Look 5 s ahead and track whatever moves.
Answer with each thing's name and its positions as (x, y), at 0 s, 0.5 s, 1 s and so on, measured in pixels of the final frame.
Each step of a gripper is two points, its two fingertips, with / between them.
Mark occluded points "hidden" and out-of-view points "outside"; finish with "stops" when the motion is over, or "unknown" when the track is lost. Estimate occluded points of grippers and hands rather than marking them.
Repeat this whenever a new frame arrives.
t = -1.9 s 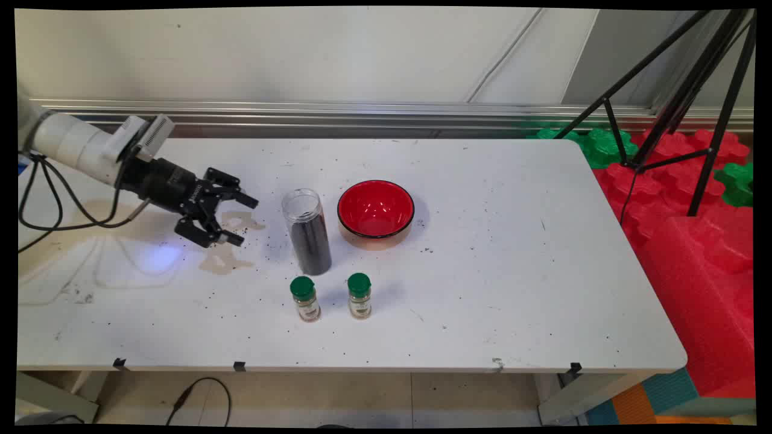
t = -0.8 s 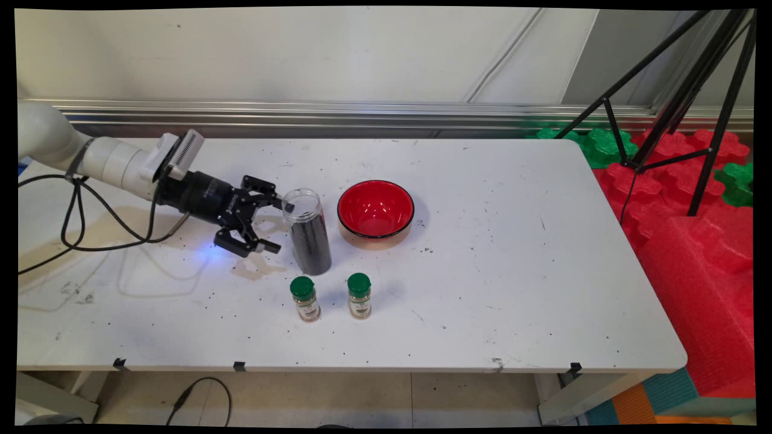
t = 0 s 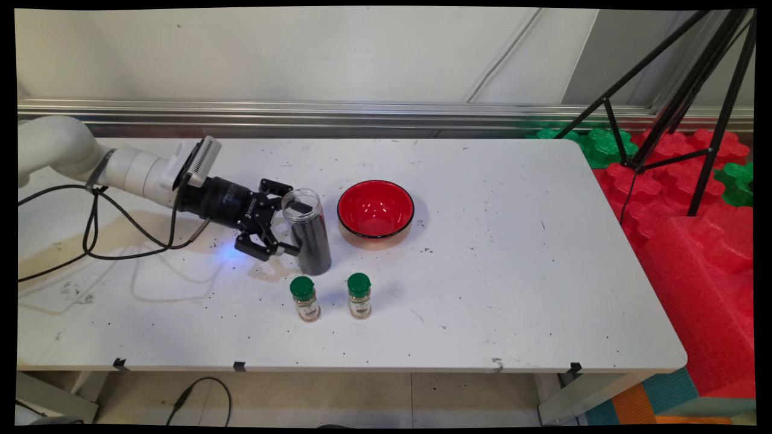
clear jar of black seeds: (308, 233) (308, 233) (309, 230) (308, 230) (307, 222) (305, 204) (302, 178) (300, 153) (302, 131) (308, 119) (316, 111)
black two-finger gripper: (311, 211)/(299, 252) (317, 211)/(307, 252) (321, 216)/(314, 246) (320, 216)/(313, 246) (319, 206)/(311, 237) (317, 188)/(310, 218) (313, 165)/(308, 194) (310, 142)/(308, 168) (312, 121)/(311, 145) (317, 109)/(317, 132) (325, 102)/(325, 125)

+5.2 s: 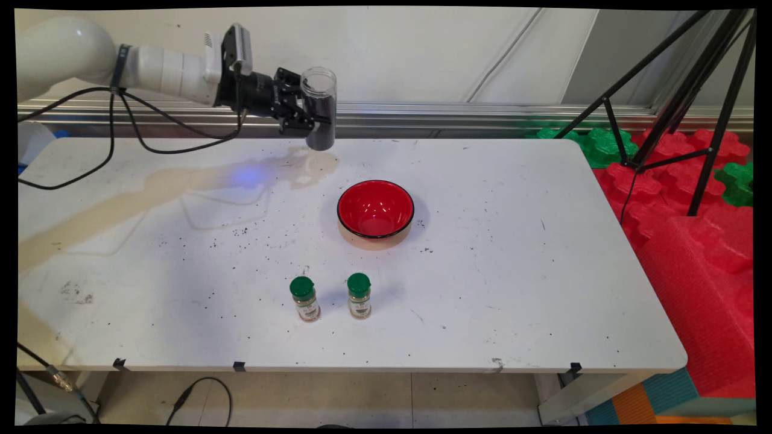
clear jar of black seeds: (320, 108) (334, 112) (344, 118) (351, 124) (355, 128) (358, 133) (360, 138) (363, 139) (365, 138) stops
black two-finger gripper: (328, 99)/(328, 122) (342, 103)/(341, 127) (353, 107)/(351, 133) (359, 112)/(357, 139) (364, 118)/(360, 146) (368, 124)/(363, 153) (371, 127)/(365, 155) (376, 128)/(369, 154) (380, 129)/(372, 151) (383, 129)/(374, 148) (385, 128)/(377, 144)

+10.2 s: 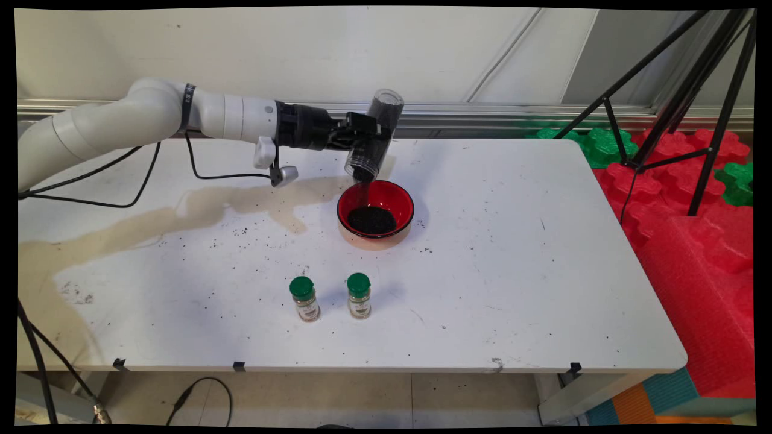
clear jar of black seeds: (375, 134) (374, 134) (373, 134) (372, 133) (369, 130) (368, 125) (366, 118) (363, 101) (363, 91) (358, 86) (345, 89)
black two-finger gripper: (390, 137)/(385, 135) (389, 136)/(383, 136) (387, 134)/(381, 137) (387, 128)/(379, 141) (386, 121)/(378, 145) (384, 112)/(376, 141) (382, 103)/(375, 135) (379, 88)/(375, 120) (374, 81)/(372, 110) (367, 78)/(367, 104) (355, 82)/(355, 106)

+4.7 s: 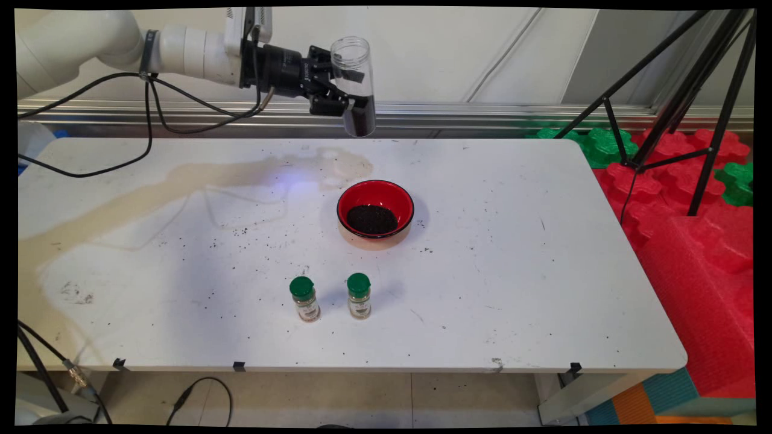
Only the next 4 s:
clear jar of black seeds: (353, 86) (338, 92) (321, 108) (308, 132) (296, 161) (289, 188) (291, 207) (295, 217) (298, 221)
black two-finger gripper: (363, 78)/(363, 102) (347, 85)/(347, 109) (331, 101)/(331, 124) (318, 124)/(317, 148) (307, 152)/(303, 177) (300, 178)/(295, 206) (302, 197)/(296, 224) (306, 206)/(300, 234) (308, 210)/(303, 239)

